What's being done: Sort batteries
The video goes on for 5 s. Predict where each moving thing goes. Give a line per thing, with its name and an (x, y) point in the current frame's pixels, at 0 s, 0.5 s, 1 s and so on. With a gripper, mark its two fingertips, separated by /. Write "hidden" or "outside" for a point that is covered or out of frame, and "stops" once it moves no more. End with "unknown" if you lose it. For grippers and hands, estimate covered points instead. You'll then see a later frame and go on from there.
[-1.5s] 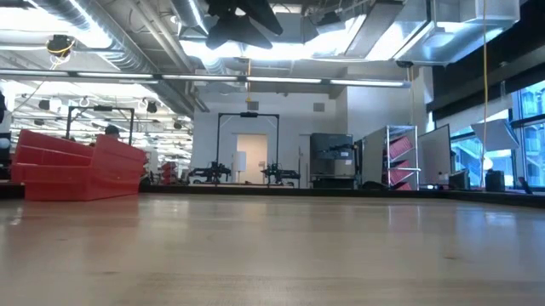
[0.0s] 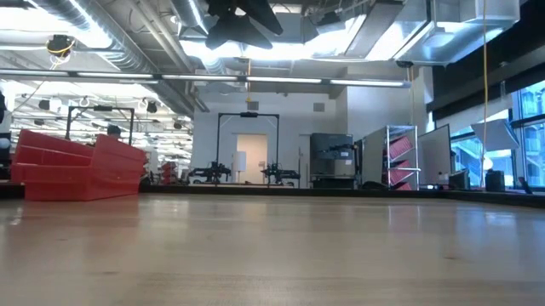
black and copper battery: hidden hidden hidden hidden hidden hidden hidden hidden (14, 204) (42, 204) (62, 203)
robot's left gripper: (271, 48)/(279, 35) (268, 50)/(276, 37) (59, 79)/(61, 77) outside outside outside outside outside outside (63, 164)/(42, 162) (75, 195)/(59, 199)
robot's right gripper: outside outside/(457, 8) (375, 27)/(384, 42) (344, 27)/(351, 44) (336, 19)/(344, 37) (335, 17)/(343, 36) (335, 17)/(343, 36) (335, 16)/(343, 36) (335, 16)/(343, 35) (334, 18)/(342, 37) (328, 21)/(336, 41)

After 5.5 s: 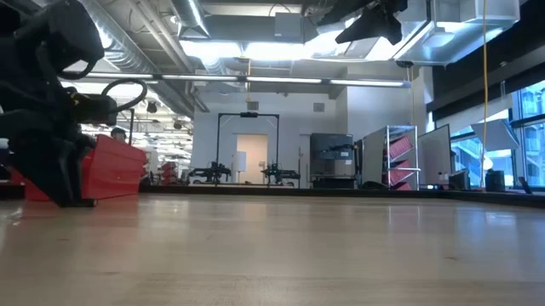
red plastic bin: (79, 167) (87, 167) stops
black and copper battery: (82, 202) (105, 185) (207, 133) (325, 167) (331, 199) (331, 204) (338, 211) (342, 212) (342, 213) (351, 150) (431, 40)
robot's left gripper: (83, 203)/(76, 205) (85, 210)/(83, 211) (208, 135)/(208, 135) (320, 162)/(320, 162) (332, 197)/(333, 197) (328, 200)/(331, 200) (276, 115)/(281, 110) (208, 98)/(212, 94) (200, 106)/(203, 102) (200, 108)/(203, 106) (239, 99)/(245, 95)
robot's right gripper: (328, 21)/(336, 41) (328, 19)/(336, 41) (333, 5)/(340, 28) (424, 49)/(421, 67) (498, 90)/(490, 104) (486, 107)/(476, 120) (424, 121)/(407, 135) (363, 199)/(348, 201) (360, 249)/(357, 247) (362, 190)/(361, 191) outside/(437, 3)

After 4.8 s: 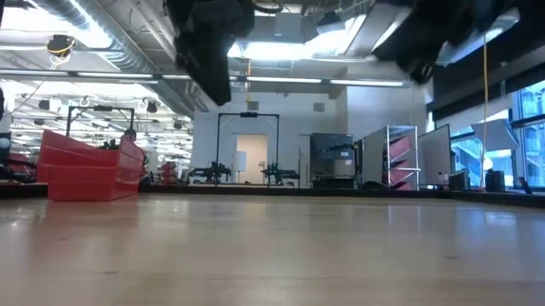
red plastic bin: hidden hidden hidden hidden hidden hidden hidden (532, 163) (483, 168) (425, 168) (409, 168)
black and copper battery: (371, 58) (490, 23) hidden hidden hidden hidden hidden hidden hidden hidden hidden
robot's left gripper: (221, 104)/(226, 101) (258, 94)/(265, 90) (260, 95)/(268, 91) (260, 94)/(268, 90) (260, 90)/(269, 85) (260, 90)/(268, 86) (247, 97)/(252, 95) (246, 98)/(247, 97) (234, 103)/(233, 103) (234, 103)/(232, 103) (224, 106)/(225, 105)
robot's right gripper: (374, 61)/(373, 64) outside outside outside outside outside outside outside (401, 156)/(402, 156) (351, 170)/(358, 173) (322, 157)/(345, 169)

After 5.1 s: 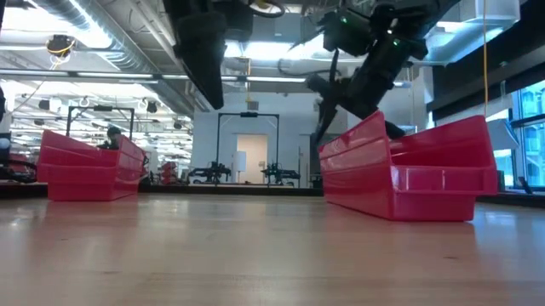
robot's left gripper: (219, 107)/(221, 106) (217, 104)/(221, 102) (219, 103)/(224, 100) (222, 102)/(224, 100) (201, 108)/(202, 107) (190, 104)/(189, 102) stops
robot's right gripper: (314, 148)/(337, 161) (317, 123)/(336, 135) (389, 44)/(398, 62) outside outside/(541, 249) outside (543, 261)/(514, 252) outside/(539, 200) outside outside outside

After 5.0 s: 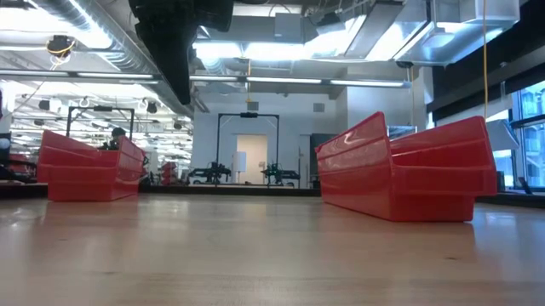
robot's left gripper: (188, 103)/(187, 100) (189, 102)/(189, 100) (210, 97)/(209, 94) (202, 98)/(199, 100) (202, 98)/(199, 101) (200, 98)/(197, 101) (201, 98)/(197, 101) (199, 100)/(198, 103) (166, 62)/(177, 61) (120, 101)/(147, 103) (124, 145)/(146, 147)
robot's right gripper: outside outside (383, 79)/(385, 82) (358, 162)/(360, 163) (355, 174)/(357, 174) (361, 169)/(360, 169) (362, 193)/(361, 192) (366, 139)/(363, 141) (404, 107)/(412, 109) (377, 123)/(389, 130) (356, 108)/(366, 115)

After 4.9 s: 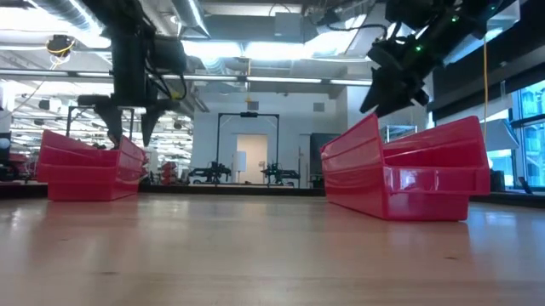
red plastic bin: (91, 167) (99, 167) (130, 167) (168, 169) (194, 172) (202, 172) stops
red plastic bin: (403, 168) (403, 168) (403, 168) (403, 168) (403, 168) (403, 168) (403, 168) (405, 167) (399, 165) (362, 158) (325, 158)
robot's left gripper: (121, 140)/(145, 142) (144, 150)/(154, 149) (174, 149)/(175, 149) (206, 145)/(207, 145) (229, 152)/(230, 152) (229, 154)/(230, 153) (224, 154)/(237, 147) (226, 120)/(239, 110) (233, 75)/(244, 63) (227, 85)/(238, 74) (225, 85)/(237, 76)
robot's right gripper: (361, 113)/(372, 119) (353, 88)/(363, 94) (352, 85)/(361, 89) (353, 85)/(361, 89) (354, 88)/(363, 92) (354, 88)/(362, 93) (365, 83)/(376, 93) (394, 134)/(412, 151) (389, 169)/(403, 177) (360, 149)/(361, 150) (322, 151)/(322, 152)

